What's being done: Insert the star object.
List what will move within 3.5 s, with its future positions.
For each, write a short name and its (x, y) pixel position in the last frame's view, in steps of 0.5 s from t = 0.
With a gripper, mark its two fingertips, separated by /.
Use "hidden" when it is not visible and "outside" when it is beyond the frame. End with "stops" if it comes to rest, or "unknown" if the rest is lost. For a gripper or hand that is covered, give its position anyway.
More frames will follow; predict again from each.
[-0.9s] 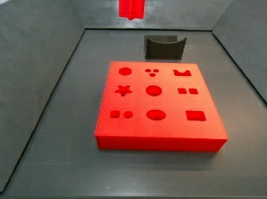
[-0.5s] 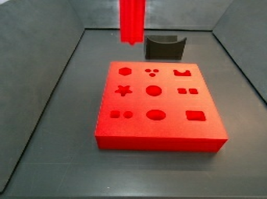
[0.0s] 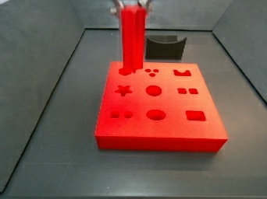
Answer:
red star peg: (133, 39) (132, 53) (130, 56) (127, 60) (125, 69) (124, 70) (124, 77) (123, 82)
gripper: (142, 29)/(120, 31) (141, 47)/(121, 47) (139, 49)/(120, 49) (137, 54)/(118, 53) (135, 62)/(117, 60) (134, 63)/(116, 62) (133, 68)/(115, 67) (132, 77)/(115, 76)

